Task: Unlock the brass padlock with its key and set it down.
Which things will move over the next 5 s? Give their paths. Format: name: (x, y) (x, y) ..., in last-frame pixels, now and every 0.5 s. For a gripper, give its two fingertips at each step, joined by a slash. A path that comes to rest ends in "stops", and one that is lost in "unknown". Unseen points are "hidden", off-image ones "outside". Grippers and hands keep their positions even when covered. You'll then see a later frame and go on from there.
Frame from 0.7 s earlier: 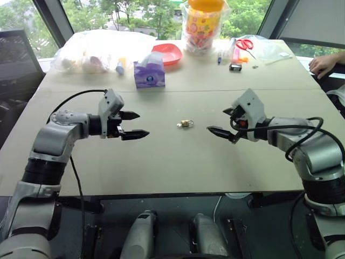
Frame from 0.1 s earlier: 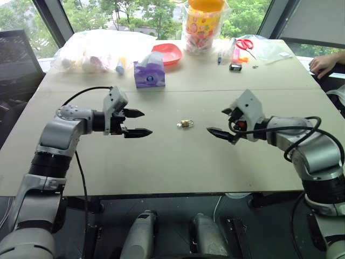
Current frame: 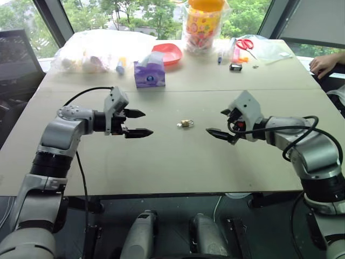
brass padlock: (187, 124) (186, 123) (186, 121) (187, 115) (184, 111) (183, 120) (182, 116) (180, 94) (186, 83) (185, 85) (184, 86)
small silver key: (180, 125) (179, 125) (179, 122) (180, 116) (177, 112) (176, 122) (174, 117) (171, 95) (176, 83) (176, 85) (175, 86)
left gripper: (146, 115)/(154, 132) (145, 119)/(151, 137) (145, 119)/(151, 137) (146, 113)/(155, 129) (147, 109)/(157, 124) (146, 113)/(156, 128) (148, 107)/(157, 120) (156, 90)/(163, 96) (170, 85)/(174, 88) (174, 85)/(176, 87) (177, 85)/(178, 87)
right gripper: (220, 112)/(206, 129) (199, 115)/(190, 132) (186, 115)/(181, 129) (186, 112)/(184, 119) (183, 107)/(181, 116) (182, 114)/(179, 128) (180, 110)/(177, 124) (177, 91)/(177, 97) (183, 79)/(182, 87) (182, 81)/(182, 89) (181, 83)/(181, 90)

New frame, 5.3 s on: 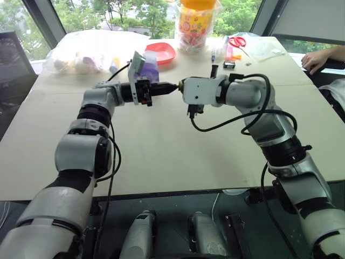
brass padlock: (185, 86) (187, 94) (186, 94) (186, 92) (185, 90) (184, 92) (183, 92) (183, 90) (184, 90) (185, 89) (185, 86)
small silver key: (176, 87) (178, 94) (177, 94) hidden hidden hidden hidden hidden hidden hidden hidden
left gripper: (177, 86)/(178, 87) (179, 93)/(179, 95) (178, 94)/(180, 101) (182, 88)/(183, 95) (182, 86)/(183, 91) (181, 89)/(183, 93) (181, 88)/(182, 92) (182, 84)/(182, 88) (183, 85)/(183, 89) (184, 84)/(184, 87) (184, 80)/(184, 83)
right gripper: (182, 83)/(181, 90) (183, 90)/(182, 97) (183, 90)/(182, 97) (183, 88)/(182, 96) (182, 86)/(181, 94) (198, 79)/(192, 104) (190, 88)/(190, 90) (191, 94)/(192, 97) (194, 105)/(193, 107) (201, 81)/(201, 83) (193, 96)/(192, 98)

